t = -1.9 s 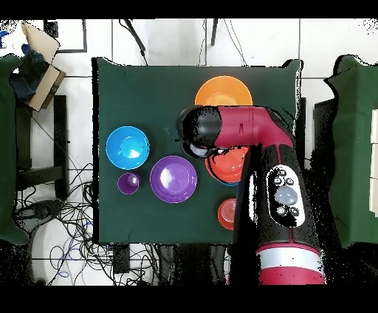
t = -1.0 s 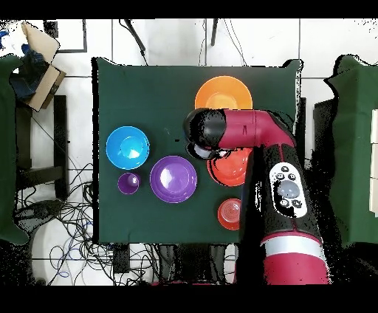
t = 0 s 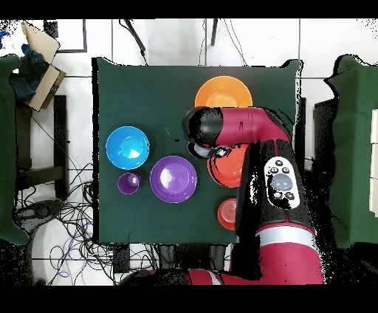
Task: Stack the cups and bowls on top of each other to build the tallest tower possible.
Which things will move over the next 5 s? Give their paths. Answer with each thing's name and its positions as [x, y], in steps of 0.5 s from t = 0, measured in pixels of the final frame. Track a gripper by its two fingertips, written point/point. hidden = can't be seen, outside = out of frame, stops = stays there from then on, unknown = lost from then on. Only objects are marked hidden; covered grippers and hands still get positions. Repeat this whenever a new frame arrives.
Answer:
red bowl: [232, 164] [234, 164] [236, 164] [237, 167] [236, 171] [231, 179] [224, 192] [228, 192] [241, 187] [248, 183] [251, 180]
gripper: [214, 148]/[214, 148] [215, 148]/[215, 148] [219, 150]/[219, 150] [219, 154]/[219, 154] [218, 155]/[218, 155] [213, 165]/[213, 165] [211, 174]/[211, 174] [216, 172]/[216, 172] [227, 171]/[227, 171] [232, 167]/[232, 167] [235, 164]/[235, 164]

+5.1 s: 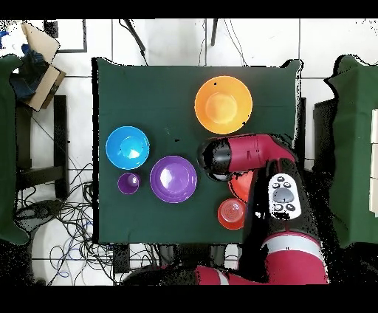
red bowl: [252, 180] [252, 177] [247, 172] [245, 166] [245, 162] [251, 156] [252, 146] [248, 141] [249, 141] [242, 130] [228, 117]
gripper: [236, 164]/[236, 164] [236, 161]/[236, 161] [230, 157]/[230, 157] [229, 150]/[229, 150] [230, 146]/[230, 146] [234, 141]/[234, 141] [233, 134]/[233, 134] [226, 131]/[226, 131] [227, 130]/[227, 130] [221, 121]/[221, 121] [202, 108]/[202, 108]

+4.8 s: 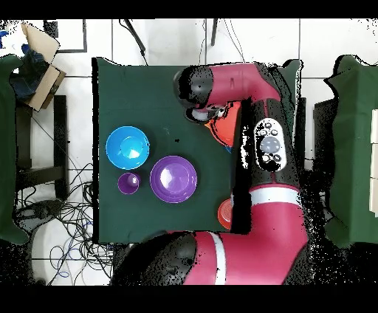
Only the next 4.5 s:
red bowl: [234, 121] [219, 112] [220, 109] [230, 103] [229, 103] stops
gripper: [212, 114]/[212, 114] [193, 104]/[193, 104] [199, 108]/[199, 108] [208, 112]/[218, 114] [203, 108]/[214, 111] [202, 100]/[213, 104] [202, 93]/[214, 99] [203, 97]/[215, 102] [199, 112]/[210, 117] [185, 108]/[195, 113]

